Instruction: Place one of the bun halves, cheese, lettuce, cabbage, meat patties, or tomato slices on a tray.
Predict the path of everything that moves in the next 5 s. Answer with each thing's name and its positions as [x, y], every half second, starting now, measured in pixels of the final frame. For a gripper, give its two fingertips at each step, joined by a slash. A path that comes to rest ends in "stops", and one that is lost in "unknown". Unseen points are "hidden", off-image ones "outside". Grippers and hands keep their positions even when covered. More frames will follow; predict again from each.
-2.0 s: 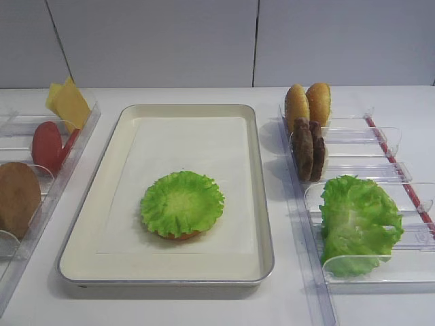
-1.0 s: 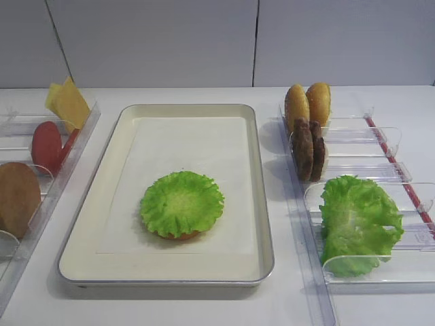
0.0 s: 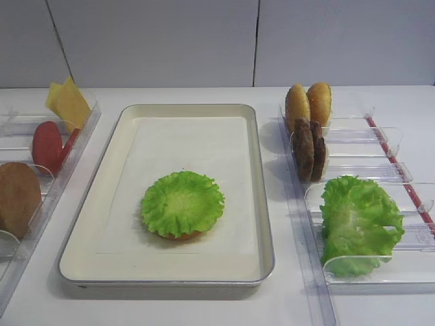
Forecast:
red tomato slice: [68, 149] [68, 149] [68, 149] [66, 150] [63, 132] [84, 133] [122, 153] [159, 173] [178, 183] [181, 189] [181, 196]
robot's left gripper: outside [28, 120]/[50, 123] [56, 138]/[76, 143] [62, 146]/[76, 149] [59, 127]/[61, 128] [56, 79]/[59, 80] [58, 138]/[61, 138] [156, 163]/[157, 161] [174, 180]/[176, 179] [174, 186]/[176, 184] [174, 197]/[175, 195]

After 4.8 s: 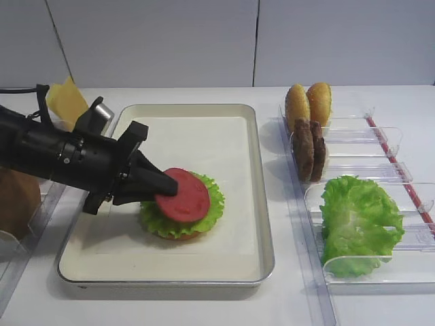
robot's left gripper: [174, 192]/[176, 191] [174, 197]/[175, 196] [170, 199]/[175, 193] [166, 198]/[176, 186] [159, 203]/[171, 191] [164, 200]/[177, 189] [139, 202]/[155, 193] [108, 152]/[126, 147] outside/[1, 117] outside outside

